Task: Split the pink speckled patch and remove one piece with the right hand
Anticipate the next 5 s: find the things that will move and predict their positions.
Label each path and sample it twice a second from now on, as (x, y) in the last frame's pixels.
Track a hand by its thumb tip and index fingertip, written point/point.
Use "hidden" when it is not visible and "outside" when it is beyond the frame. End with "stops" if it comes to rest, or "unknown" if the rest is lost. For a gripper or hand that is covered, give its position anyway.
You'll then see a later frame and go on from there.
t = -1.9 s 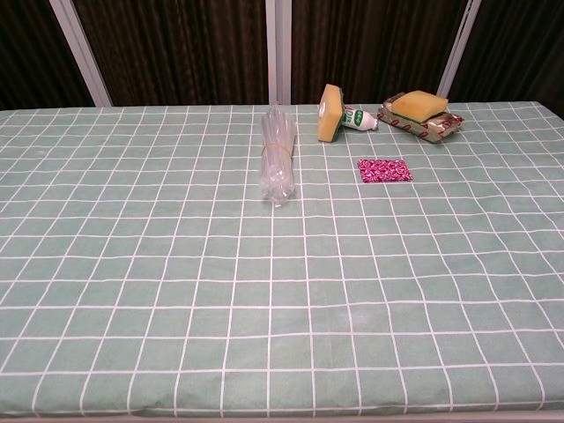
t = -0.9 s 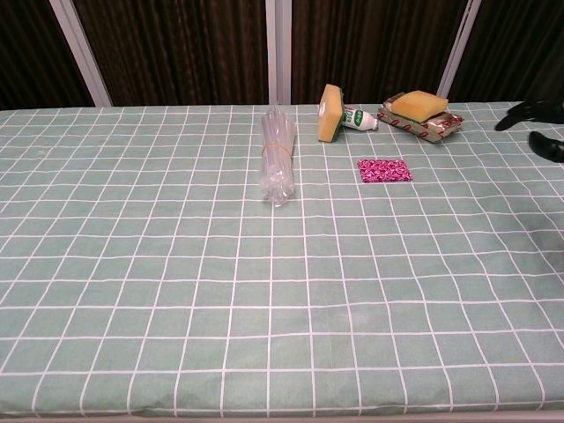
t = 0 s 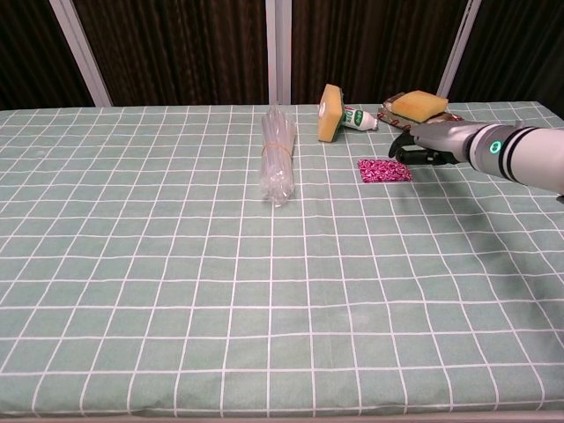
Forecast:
pink speckled card: (384, 170) (384, 172) (391, 180) (399, 186) (402, 189) (404, 196) (408, 207) stops
pink speckled card: (384, 171) (384, 172) (387, 175) (389, 176) (389, 176) (389, 176) (389, 176) (389, 176) (392, 176) (416, 177) (441, 178)
right robot hand: (397, 154)/(390, 156) (381, 163)/(375, 164) (386, 173)/(379, 174) (402, 176)/(392, 177) (416, 174)/(405, 174) (408, 189)/(399, 188) (418, 188)/(405, 187) (405, 172)/(394, 172) (386, 175)/(379, 175) (407, 178)/(399, 178) (432, 172)/(423, 172)

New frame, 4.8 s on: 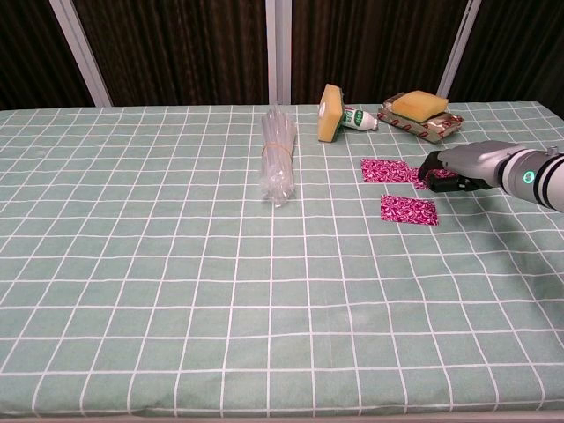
pink speckled card: (387, 171) (386, 172) (386, 172) (386, 172) (386, 172) (386, 172) (385, 173) (385, 164) (415, 192) (412, 200) (407, 207)
right robot hand: (428, 177)/(420, 178) (438, 163)/(427, 163) (438, 167)/(413, 128) (409, 176)/(391, 147) (399, 181)/(384, 153) (396, 185)/(382, 159) (396, 185)/(382, 161) (395, 177)/(384, 152) (428, 209)/(417, 180) (424, 216)/(413, 188) (417, 220)/(406, 191)

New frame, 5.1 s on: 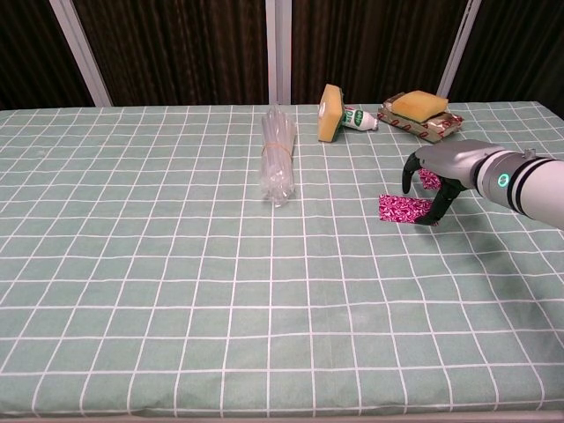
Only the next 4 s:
pink speckled card: (445, 178) (445, 178) (444, 177) (443, 177) (442, 171) (432, 180) (419, 203) (410, 212) (410, 212)
right robot hand: (416, 221)/(405, 192) (432, 204)/(423, 174) (445, 187)/(438, 160) (436, 190)/(431, 164) (435, 184)/(430, 158) (426, 192)/(420, 165) (412, 215)/(407, 187) (397, 216)/(390, 185) (467, 168)/(455, 113)

